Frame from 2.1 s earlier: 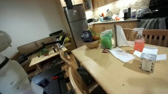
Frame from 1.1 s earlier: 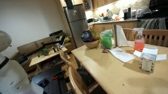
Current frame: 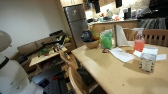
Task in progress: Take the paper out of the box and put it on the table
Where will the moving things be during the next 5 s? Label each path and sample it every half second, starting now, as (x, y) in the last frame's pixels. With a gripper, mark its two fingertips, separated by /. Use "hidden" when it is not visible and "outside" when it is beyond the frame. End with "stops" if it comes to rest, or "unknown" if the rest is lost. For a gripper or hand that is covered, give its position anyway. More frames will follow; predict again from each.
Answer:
gripper: (118, 8)/(99, 13) (127, 13)/(106, 17) (138, 10)/(115, 16) (142, 17)/(121, 19) (156, 25)/(132, 26) outside/(146, 32) outside/(145, 33) (161, 36)/(138, 38) (156, 46)/(136, 46) (155, 50)/(136, 50) (152, 50)/(135, 50)

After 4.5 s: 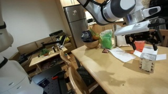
gripper: (155, 50)/(136, 50) (153, 50)/(135, 50) (158, 52)/(141, 51) (156, 53)/(140, 52) (159, 51)/(142, 50) (157, 54)/(141, 52) (164, 54)/(147, 54) (164, 55)/(147, 54) (165, 48)/(148, 49) (156, 49)/(141, 49) (159, 51)/(143, 51)

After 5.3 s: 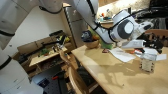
small folded white paper: (149, 57) (149, 57) (150, 57) (151, 57) (143, 53) (135, 49) (129, 46) (131, 55) (133, 63) stops
gripper: (160, 53)/(145, 52) (160, 55)/(144, 54) (157, 56)/(147, 56) (152, 56)/(152, 56) (153, 45)/(153, 45) (138, 39)/(138, 39) (127, 44)/(127, 45) (129, 52)/(127, 52) (134, 52)/(125, 53) (128, 45)/(118, 48) (127, 34)/(117, 39)

